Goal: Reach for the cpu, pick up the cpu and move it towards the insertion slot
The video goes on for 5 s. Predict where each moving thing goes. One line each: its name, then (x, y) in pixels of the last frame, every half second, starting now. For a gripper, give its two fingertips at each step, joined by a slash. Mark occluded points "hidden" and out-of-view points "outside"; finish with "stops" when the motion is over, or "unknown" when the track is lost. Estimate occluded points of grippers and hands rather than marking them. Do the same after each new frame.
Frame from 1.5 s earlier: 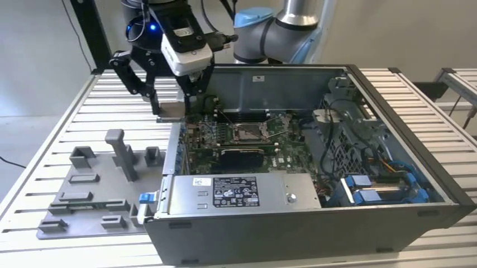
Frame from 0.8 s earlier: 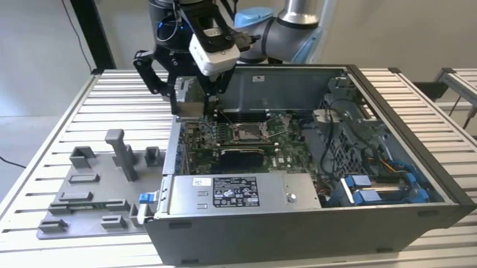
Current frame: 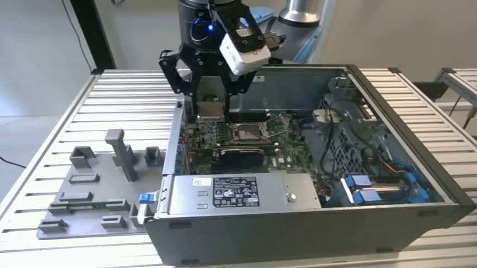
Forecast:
square silver CPU: (210, 111) (220, 111) (229, 111) (239, 111) (246, 111) (250, 111) (253, 110) (257, 110) (260, 109) stops
black two-finger robot gripper: (195, 113)/(226, 112) (205, 113)/(235, 113) (214, 114)/(244, 113) (224, 114)/(254, 114) (231, 114)/(261, 114) (235, 113)/(265, 114) (239, 113)/(268, 113) (243, 112)/(272, 112) (246, 112)/(275, 112) stops

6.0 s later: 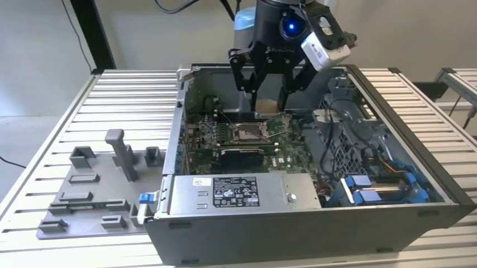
square silver CPU: (267, 108) (267, 108) (266, 107) (266, 107) (266, 107) (265, 106) (265, 106) (264, 103) (262, 100) (260, 95) (259, 90)
black two-finger robot gripper: (253, 110)/(281, 110) (253, 110)/(281, 110) (253, 109)/(280, 109) (252, 109)/(280, 109) (252, 109)/(280, 109) (251, 109)/(279, 109) (251, 109)/(279, 109) (250, 105)/(278, 105) (249, 101)/(275, 101) (248, 96)/(273, 96) (247, 92)/(271, 92)

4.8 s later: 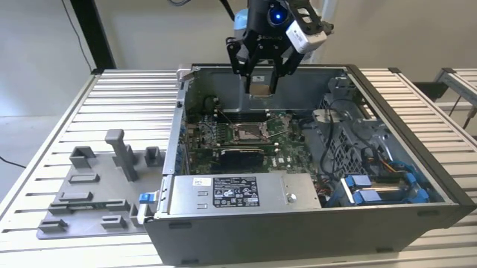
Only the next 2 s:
square silver CPU: (259, 92) (258, 88) (258, 85) stops
black two-finger robot gripper: (247, 93)/(272, 93) (247, 90)/(271, 90) (246, 87)/(269, 87) (245, 86)/(269, 86) (244, 84)/(268, 84)

